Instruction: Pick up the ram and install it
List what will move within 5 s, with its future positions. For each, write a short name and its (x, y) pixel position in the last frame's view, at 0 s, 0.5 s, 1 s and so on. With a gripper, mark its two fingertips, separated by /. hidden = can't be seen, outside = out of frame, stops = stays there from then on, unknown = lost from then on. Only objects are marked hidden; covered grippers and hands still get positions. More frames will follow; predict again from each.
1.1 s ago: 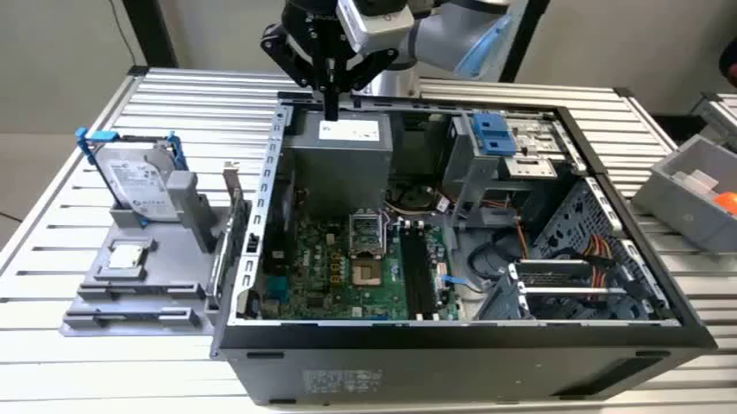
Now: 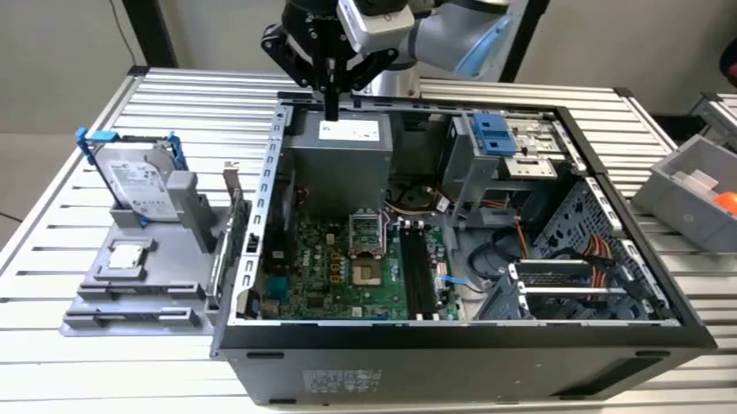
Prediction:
gripper: (333, 116)/(333, 116) (333, 117)/(333, 117) (331, 117)/(331, 117) (329, 117)/(329, 117) (326, 117)/(326, 117) (321, 117)/(321, 117) (317, 117)/(317, 117) (314, 118)/(314, 118) (311, 118)/(311, 118) (307, 118)/(307, 118) (302, 119)/(302, 119)

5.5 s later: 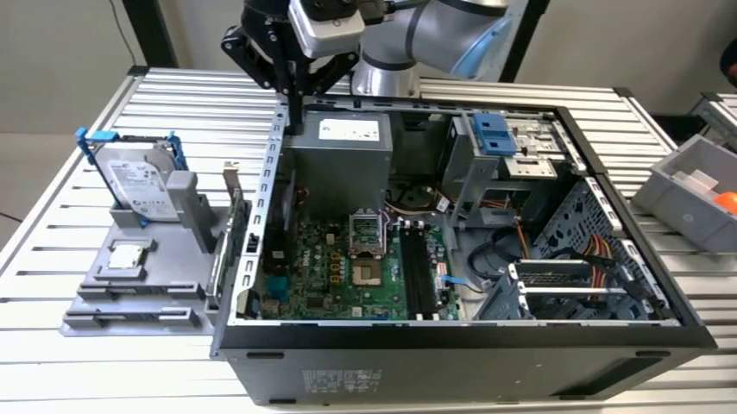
gripper: (298, 119)/(298, 119) (291, 119)/(291, 119) (285, 119)/(285, 119) (279, 118)/(279, 118) (274, 118)/(274, 118) (270, 118)/(270, 118) (264, 119)/(264, 119) (256, 119)/(256, 119) (250, 119)/(250, 119) (246, 119)/(246, 119) (241, 119)/(241, 119)

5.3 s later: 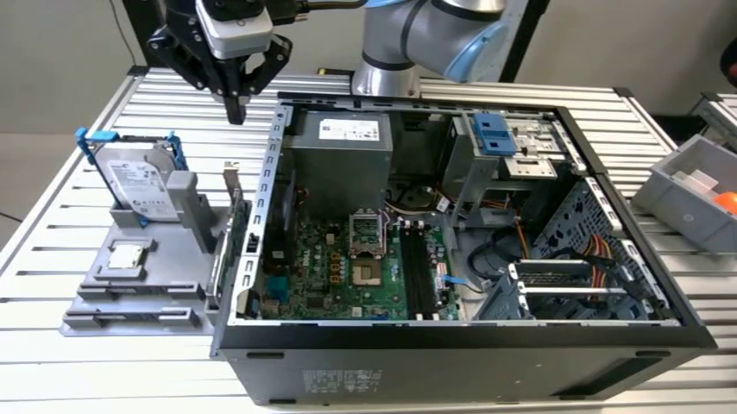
gripper: (239, 119)/(239, 119) (235, 119)/(235, 119) (232, 119)/(232, 119) (228, 119)/(228, 119) (222, 119)/(222, 119) (213, 118)/(213, 118) (206, 118)/(206, 118) (198, 118)/(198, 118) (191, 118)/(191, 118) (185, 118)/(185, 118) (180, 118)/(180, 118)

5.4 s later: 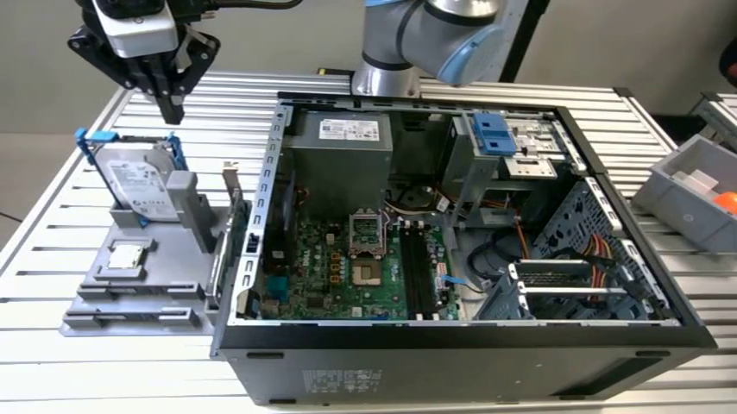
gripper: (175, 118)/(175, 118) (170, 118)/(170, 118) (164, 118)/(164, 118) (159, 118)/(159, 118) (154, 118)/(154, 118) (147, 118)/(147, 118) (140, 118)/(140, 118) (134, 118)/(134, 118) (127, 118)/(127, 118) (121, 118)/(121, 118) (119, 118)/(119, 118)

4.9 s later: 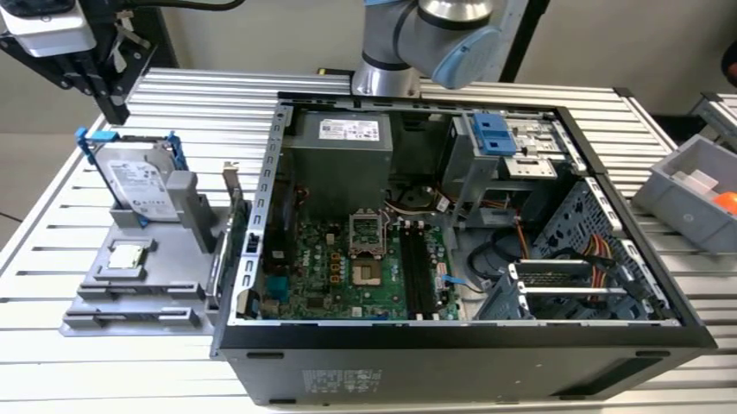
gripper: (120, 118)/(120, 118) (119, 118)/(119, 118) (118, 119)/(118, 119) (115, 125)/(115, 125) (110, 132)/(110, 132) (106, 139)/(106, 139) (102, 146)/(102, 146) (99, 151)/(99, 151) (96, 157)/(96, 157) (91, 164)/(91, 164) (85, 173)/(85, 173)

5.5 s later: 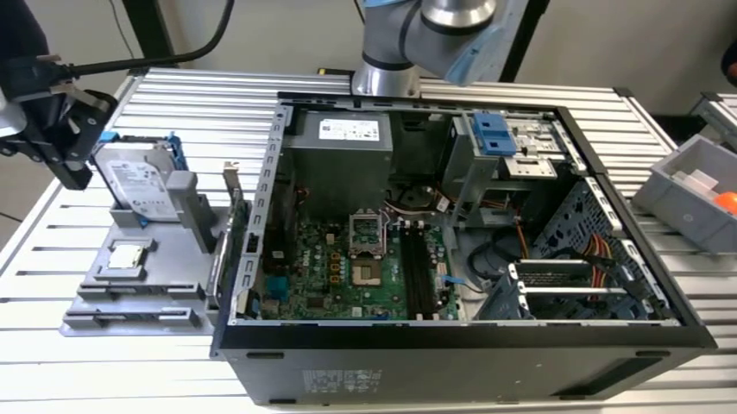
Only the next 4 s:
gripper: (79, 183)/(79, 183) (73, 193)/(73, 193) (67, 203)/(67, 203) stops

